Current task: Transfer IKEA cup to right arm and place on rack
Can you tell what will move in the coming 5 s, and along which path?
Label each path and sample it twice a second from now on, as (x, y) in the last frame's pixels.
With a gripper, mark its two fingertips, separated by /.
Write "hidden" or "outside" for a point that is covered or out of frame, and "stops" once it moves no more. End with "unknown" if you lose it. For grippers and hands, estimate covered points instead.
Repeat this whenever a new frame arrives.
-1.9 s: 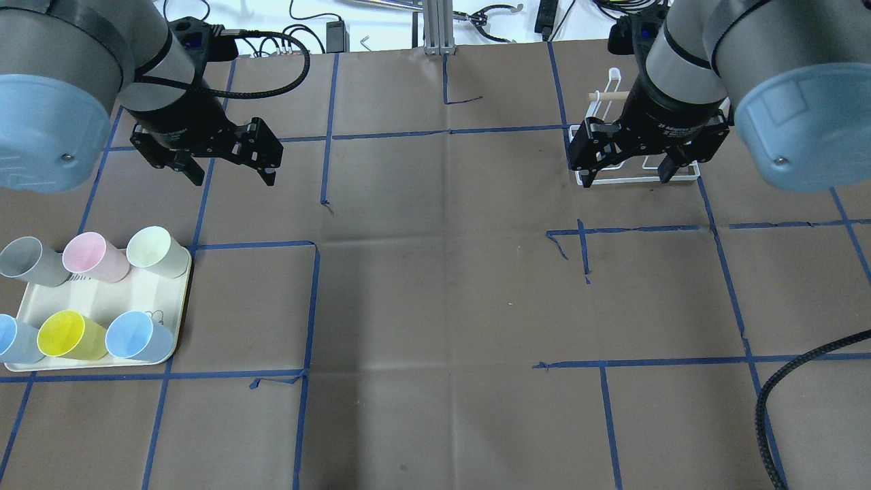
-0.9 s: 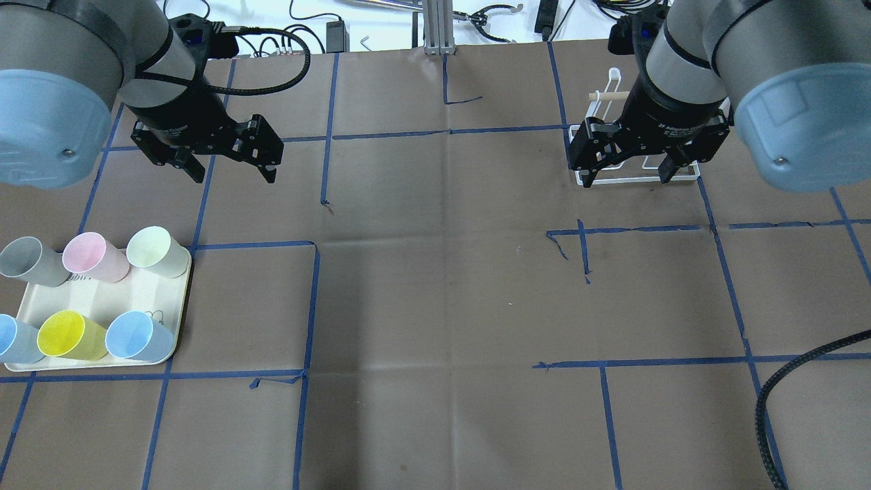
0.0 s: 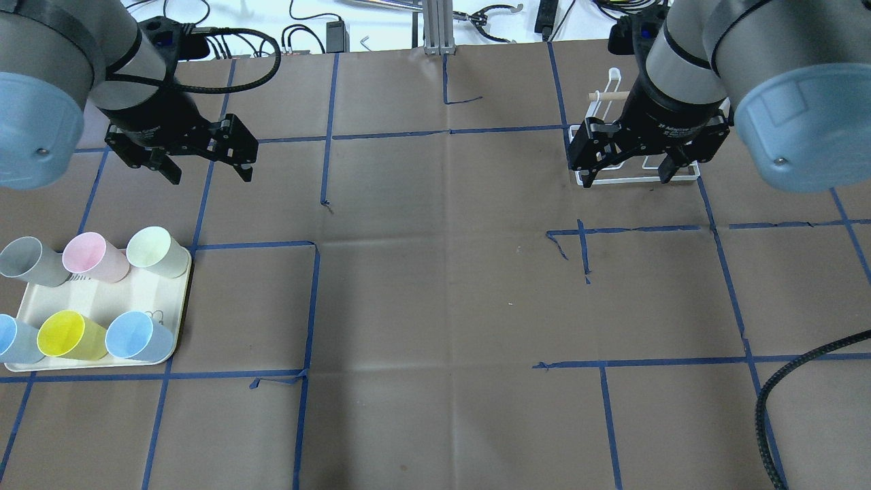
white cup: (158, 252) (158, 252) (158, 252) (158, 252) (158, 252) (155, 254) (150, 259) (145, 264) (125, 238) (104, 209) (115, 178)
robot's left gripper: (182, 179)/(247, 177) (106, 187)/(169, 185) (79, 202)/(137, 201) (113, 222)/(167, 223) (144, 248)/(193, 249) (149, 257)/(197, 257) (154, 258)/(192, 258) (157, 262)/(164, 262) (146, 242)/(148, 242) (116, 203)/(117, 203) (111, 182)/(112, 182)
robot's right gripper: (587, 182)/(657, 179) (587, 183)/(657, 180) (587, 183)/(658, 179) (587, 182)/(658, 179) (587, 182)/(658, 179) (587, 183)/(657, 180) (587, 183)/(658, 180) (587, 183)/(657, 180) (587, 182)/(657, 179) (561, 148)/(628, 150) (522, 122)/(578, 142)

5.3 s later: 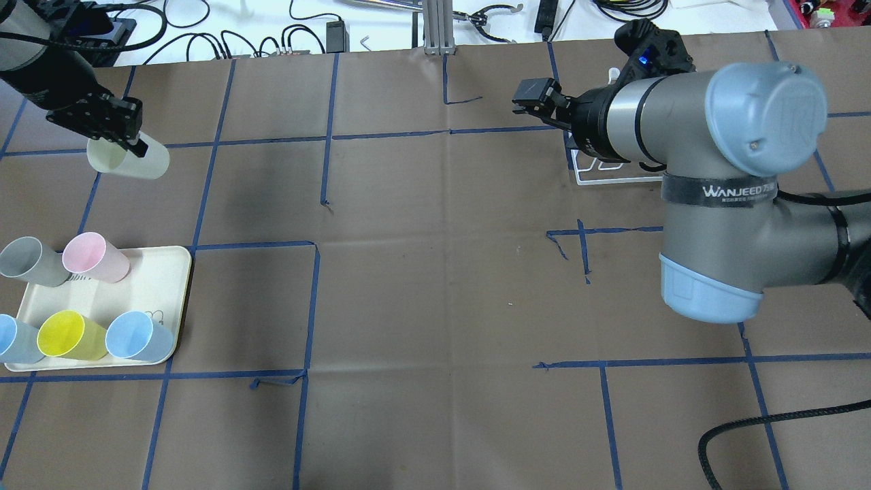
white cup: (128, 157) (221, 92) (287, 66) (330, 83) (372, 103) (413, 123) (418, 126) stops
robot's left gripper: (142, 152)/(144, 152) (232, 90)/(233, 89) (293, 69)/(294, 69) (349, 116)/(350, 117) (385, 141)/(387, 141) (418, 148)/(420, 149) (424, 152)/(425, 153) stops
robot's right gripper: (518, 107)/(566, 141) (510, 99)/(539, 150) (514, 112)/(519, 172) (495, 130)/(498, 191) (481, 137)/(485, 197) (455, 125)/(461, 186) (437, 112)/(446, 172) (432, 96)/(441, 156) (429, 87)/(438, 147) stops

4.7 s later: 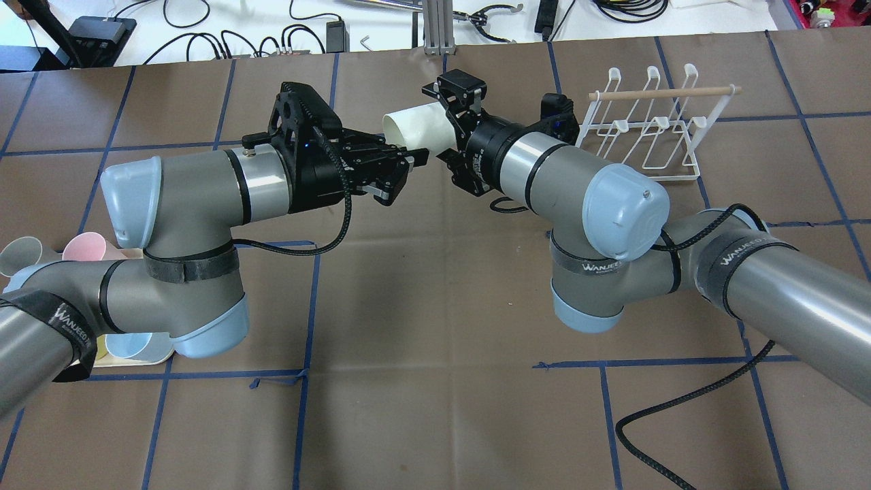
white cup: (421, 129) (421, 129) (421, 129) (423, 128) (436, 117) (484, 76) (505, 53) hidden hidden (618, 37) (614, 54)
robot's left gripper: (426, 154)/(427, 155) (426, 154)/(427, 155) (425, 151)/(427, 153) (403, 136)/(434, 165) (353, 120)/(391, 148) (283, 116)/(326, 134) (244, 102)/(292, 112) (221, 124)/(277, 134) (189, 159)/(255, 168) (166, 188)/(236, 189) (85, 227)/(155, 219)
robot's right gripper: (429, 90)/(437, 147) (427, 97)/(434, 142) (427, 99)/(434, 141) (427, 98)/(434, 141) (442, 81)/(451, 122) (486, 39)/(501, 76) (522, 4)/(554, 23) outside outside (604, 6)/(641, 2) (601, 26)/(636, 23)

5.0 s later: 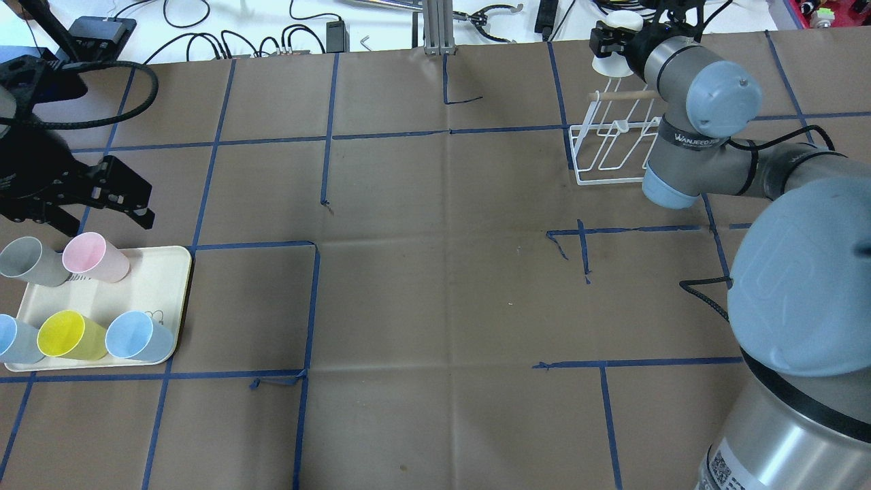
white cup: (614, 56) (611, 67) (609, 84) stops
light blue cup: (139, 336) (139, 336) (139, 336) (139, 336) (139, 336) (139, 336) (139, 336) (137, 338) (113, 317) (52, 261) (33, 195)
robot's left gripper: (79, 232)/(148, 225) (36, 297)/(101, 290) (56, 318)/(117, 311) (97, 332)/(153, 326) (118, 339)/(170, 336) (129, 334)/(177, 333) (132, 335)/(178, 334) (149, 339)/(161, 339) (131, 314)/(132, 314) (62, 256)/(63, 256) (30, 190)/(32, 190)
robot's right gripper: (600, 27)/(636, 24) (599, 36)/(635, 34) (596, 34)/(645, 33) (600, 1)/outside outside (547, 2)/(594, 30) (509, 46)/(534, 95) (516, 63)/(523, 121) stops

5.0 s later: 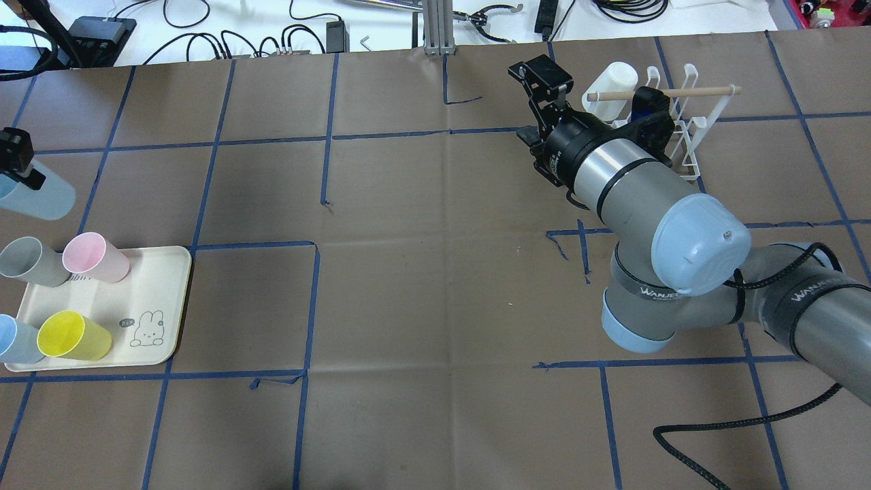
light blue cup: (31, 189) (131, 110) (207, 71) (282, 36) (322, 81) (355, 110) (376, 120) (390, 125) stops
robot's left gripper: (37, 183)/(39, 183) (139, 101)/(140, 101) (212, 40)/(213, 40) (278, 45)/(278, 46) (326, 96)/(327, 97) (352, 136)/(353, 137) (379, 145)/(380, 147) (388, 149)/(389, 151) stops
robot's right gripper: (516, 69)/(522, 127) (511, 72)/(519, 129) (511, 72)/(518, 130) (511, 72)/(518, 130) (496, 78)/(505, 136) (479, 94)/(491, 150) (463, 107)/(472, 165) (447, 99)/(457, 158) (432, 91)/(441, 153) (419, 87)/(428, 149) (413, 90)/(421, 152)

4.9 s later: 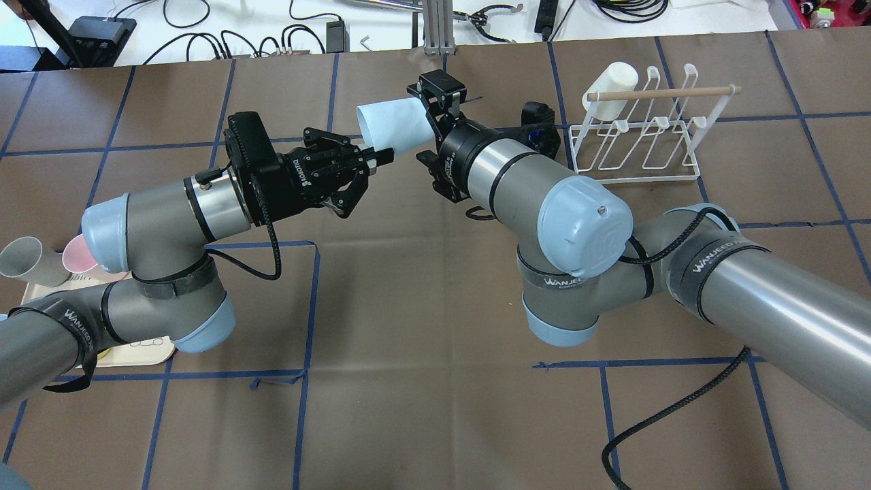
light blue cup: (396, 127) (396, 127) (395, 127) (394, 128) (392, 129) (392, 129) (393, 127) (437, 106) (525, 70) (611, 37) (673, 22)
robot's left gripper: (393, 151)/(394, 152) (393, 151)/(394, 152) (393, 151)/(394, 153) (392, 149)/(394, 152) (384, 137)/(399, 162) (368, 128)/(395, 175) (314, 114)/(344, 154) (257, 93)/(293, 118) (240, 72)/(283, 88) (232, 78)/(280, 88) (209, 108)/(266, 108)
robot's right gripper: (415, 90)/(422, 151) (406, 91)/(414, 152) (399, 94)/(408, 150) (396, 98)/(403, 145) (395, 100)/(402, 144) (395, 99)/(402, 143) (395, 98)/(402, 143) (428, 70)/(438, 112) (525, 30)/(545, 63) (603, 9)/(636, 23) outside

